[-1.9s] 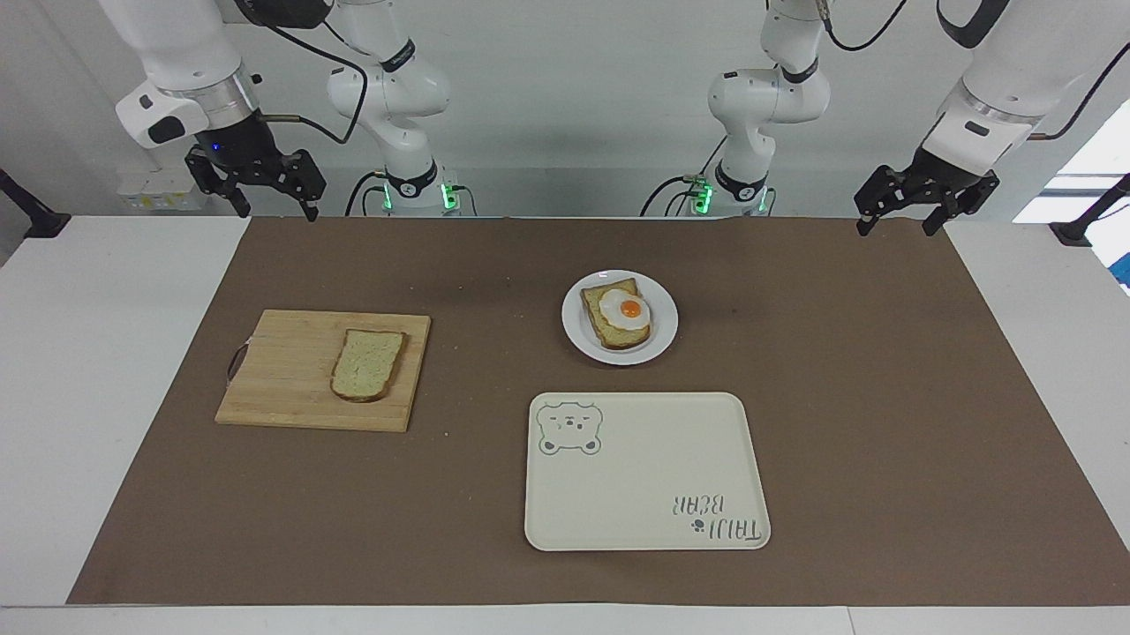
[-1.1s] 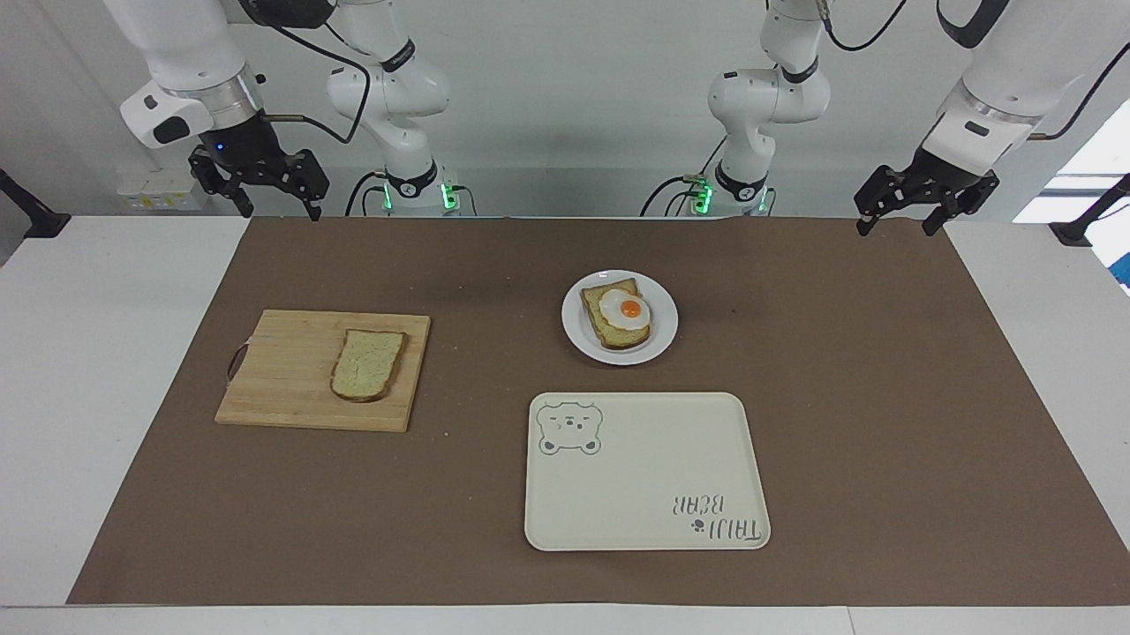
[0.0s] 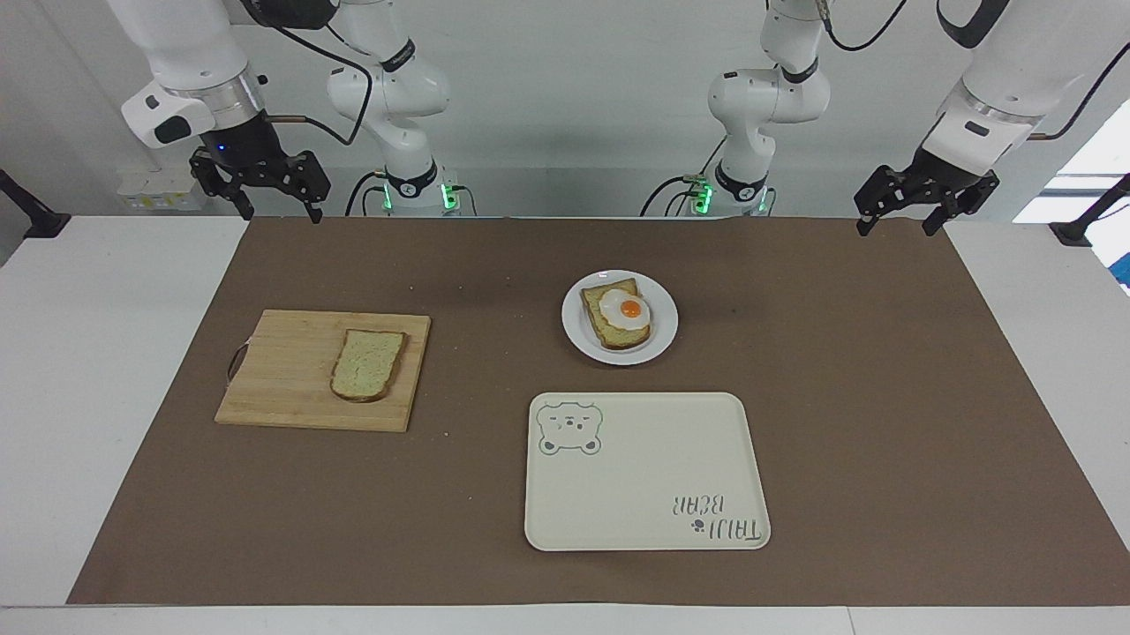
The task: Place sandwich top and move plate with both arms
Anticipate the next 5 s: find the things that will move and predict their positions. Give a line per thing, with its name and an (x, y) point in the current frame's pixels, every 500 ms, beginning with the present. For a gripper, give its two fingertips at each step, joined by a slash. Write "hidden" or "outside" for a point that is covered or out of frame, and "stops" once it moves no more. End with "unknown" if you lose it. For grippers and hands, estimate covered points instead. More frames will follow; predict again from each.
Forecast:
robot's right gripper: (251, 215)/(315, 218) (251, 216)/(315, 219) (251, 217)/(314, 220) (252, 237)/(314, 240) (245, 261)/(305, 262) (263, 289)/(320, 289) (299, 331)/(350, 331) (314, 349)/(362, 347) (322, 357)/(369, 355) (329, 361)/(373, 360) (342, 364)/(369, 364)

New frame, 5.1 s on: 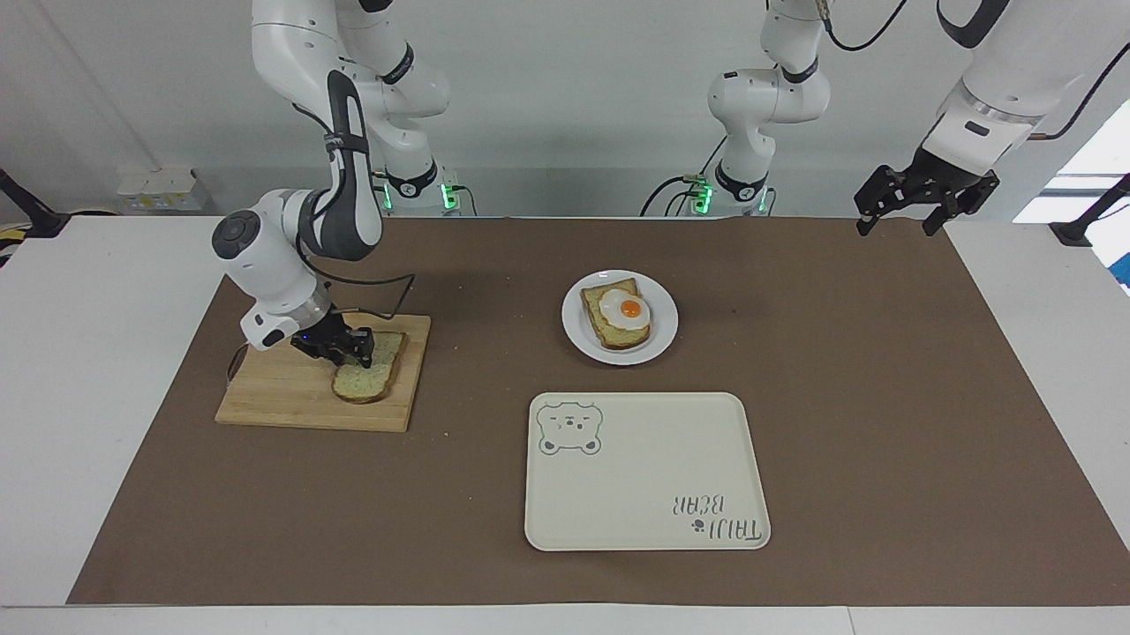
plain bread slice: (369, 365) (374, 365) (378, 366) (391, 355) (446, 327) (520, 308) (577, 300) (611, 302) stops
robot's right gripper: (343, 364)/(366, 364) (350, 365)/(354, 365) (352, 365)/(356, 365) (353, 348)/(357, 347) (418, 326)/(422, 324) (494, 306)/(498, 305) (550, 297)/(554, 296) (588, 298)/(591, 297) (596, 302)/(600, 301) (597, 303)/(601, 302) (580, 307)/(611, 302)

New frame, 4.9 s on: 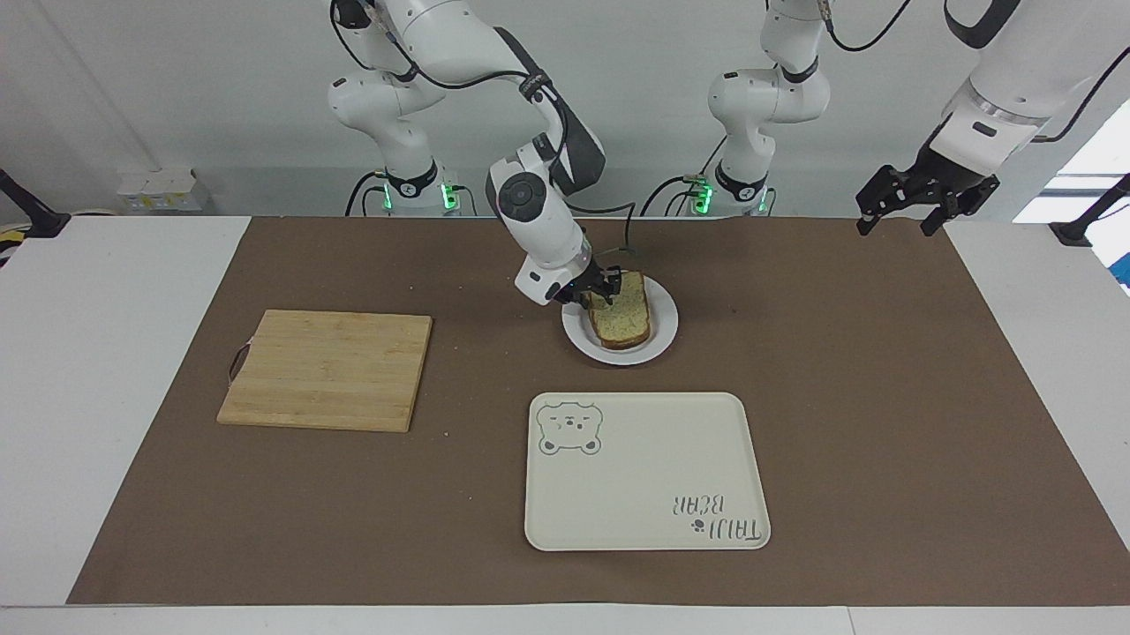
robot's left gripper: (865, 231)/(924, 230) (843, 237)/(898, 238) (804, 263)/(854, 266) (781, 275)/(824, 279) (741, 279)/(778, 287) (698, 292)/(729, 307) (655, 300)/(680, 313) (652, 306)/(667, 313) (648, 308)/(651, 309) (648, 308)/(651, 309) (669, 318)/(671, 320)
robot's right gripper: (586, 306)/(608, 302) (539, 317)/(586, 309) (461, 323)/(513, 319) (405, 304)/(462, 304) (368, 271)/(427, 274) (330, 242)/(392, 248) (279, 205)/(344, 210) (272, 199)/(337, 201) (271, 198)/(336, 199) stops

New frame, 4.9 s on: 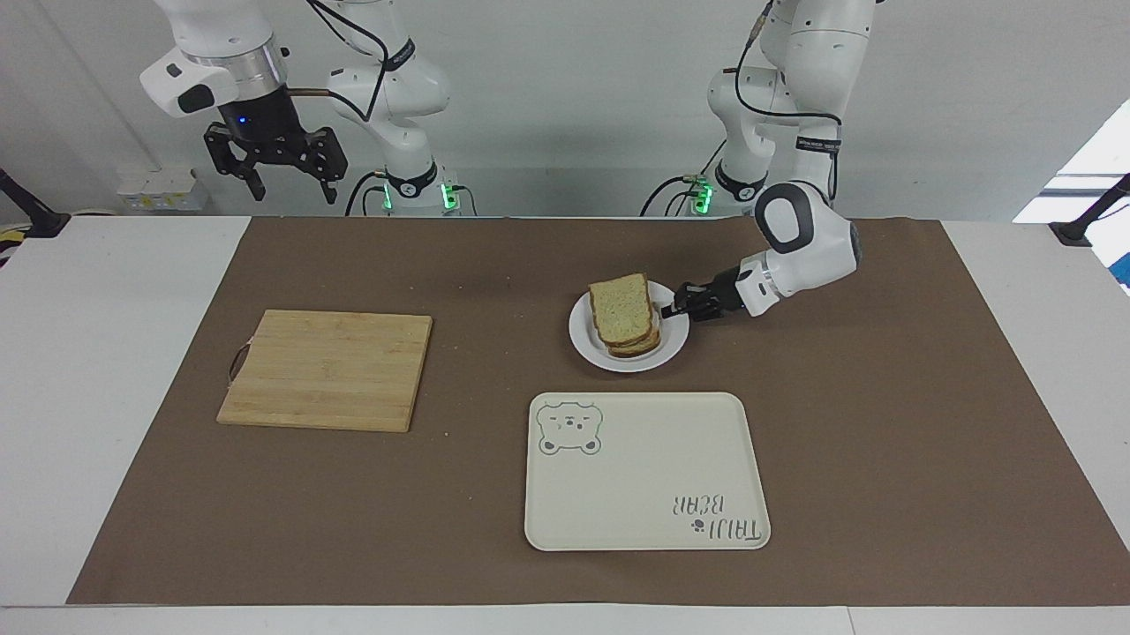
plain bread slice: (621, 309) (650, 324) (671, 357) (664, 398) (650, 431) (628, 441) stops
white round plate: (629, 326) (658, 341) (678, 375) (673, 417) (661, 450) (638, 458) stops
bread slice with fried egg: (627, 321) (654, 336) (674, 369) (668, 410) (656, 443) (634, 451) stops
robot's left gripper: (664, 317)/(667, 318) (692, 330)/(694, 332) (714, 359)/(716, 361) (721, 402)/(723, 402) (692, 428)/(695, 429) (678, 435)/(683, 436) (720, 408)/(744, 414) (773, 370)/(815, 372) (844, 330)/(902, 329) (858, 254)/(920, 255) unknown

